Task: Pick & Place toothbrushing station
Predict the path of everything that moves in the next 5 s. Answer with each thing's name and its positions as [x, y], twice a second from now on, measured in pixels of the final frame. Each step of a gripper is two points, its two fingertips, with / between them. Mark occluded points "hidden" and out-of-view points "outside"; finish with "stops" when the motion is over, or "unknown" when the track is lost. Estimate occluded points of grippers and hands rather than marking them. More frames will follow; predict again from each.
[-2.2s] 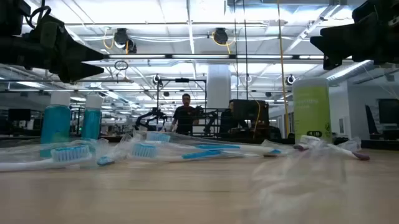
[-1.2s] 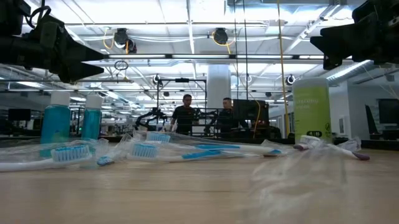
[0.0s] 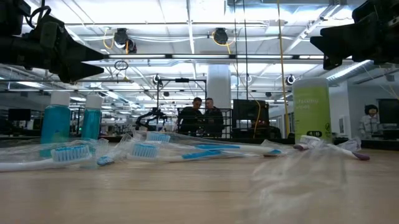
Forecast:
robot's right gripper: [319, 51]/[311, 56] [319, 51]/[311, 56] [319, 51]/[311, 56] [319, 51]/[311, 56] [319, 51]/[311, 56] [322, 23]/[313, 32] [318, 25]/[310, 34] [295, 77]/[293, 86] [293, 112]/[302, 116] [302, 134]/[311, 134] [300, 135]/[309, 136]

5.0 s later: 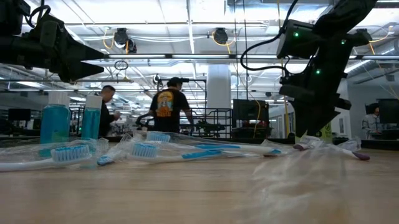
wrapped purple toothbrush 1: [330, 147] [334, 149] [330, 139] [326, 129] [264, 97] [226, 77] [220, 86] [223, 101] [224, 106] [222, 110] [218, 114]
wrapped purple toothbrush 2: [313, 147] [314, 147] [329, 149] [345, 151] stops
robot's right gripper: [300, 135]/[309, 136] [298, 143]/[308, 144] [299, 143]/[304, 144] [273, 114]/[275, 116] [229, 38]/[230, 40] [222, 44]/[224, 46] [215, 61]/[216, 62] [214, 79]/[216, 80] [216, 81]/[218, 81] [213, 91]/[215, 91] [209, 92]/[213, 94]

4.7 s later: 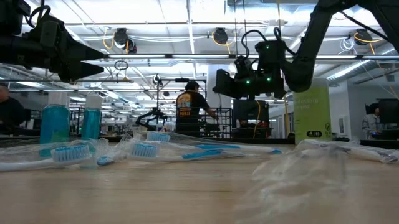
robot's right gripper: [214, 93]/[216, 94] [207, 90]/[212, 92] [216, 70]/[223, 73] [214, 80]/[217, 84] [215, 88]/[222, 89] [227, 87]/[233, 88] [303, 121]/[311, 120] [317, 138]/[328, 135] [316, 143]/[329, 141] [319, 153]/[331, 152] [323, 154]/[330, 154]

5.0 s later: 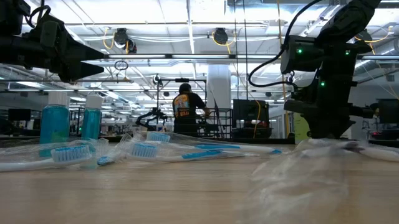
wrapped purple toothbrush 2: [350, 150] [332, 149] [300, 129] [261, 96] [232, 73] [221, 77] [217, 91] [215, 101] [216, 107] stops
wrapped purple toothbrush 3: [340, 147] [351, 145] [354, 145] stops
robot's right gripper: [323, 154]/[329, 154] [298, 147]/[299, 147] [251, 114]/[251, 114] [231, 50]/[231, 50] [229, 42]/[229, 42] [214, 50]/[214, 50] [208, 65]/[208, 65] [206, 69]/[208, 70] [203, 54]/[206, 58] [238, 44]/[239, 48] [304, 105]/[304, 104]

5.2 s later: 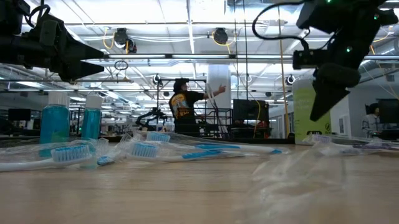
wrapped purple toothbrush 3: [354, 146] [354, 146] [348, 142] [290, 107] [250, 73] [236, 78] [227, 93] [220, 105] [217, 104] [215, 99] [216, 104]
robot's right gripper: [312, 119]/[312, 118] [316, 138]/[315, 136] [318, 144]/[318, 143] [256, 89]/[256, 89] [241, 28]/[241, 28] [217, 46]/[218, 47] [214, 64]/[215, 64] [211, 80]/[213, 81] [209, 77]/[215, 80] [209, 69]/[214, 73] [208, 77]/[214, 77]

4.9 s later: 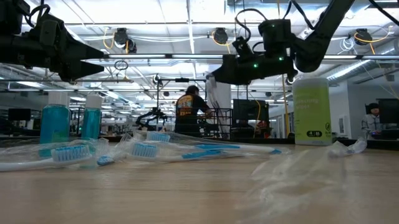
wrapped purple toothbrush 3: [216, 105] [216, 103] [217, 107] [225, 109] stops
wrapped purple toothbrush 4: [344, 149] [344, 149] [344, 149] [344, 149] [344, 149] [344, 149] [343, 149] [341, 150] [344, 150] [348, 149] [352, 148]
robot's right gripper: [206, 77]/[212, 79] [208, 58]/[213, 59] [199, 81]/[204, 82] [220, 80]/[227, 77] [249, 67]/[253, 66] [345, 119]/[354, 120] [349, 141]/[363, 144] [339, 149]/[353, 152] [311, 136]/[322, 140] [306, 146]/[317, 148] [305, 144]/[306, 145]

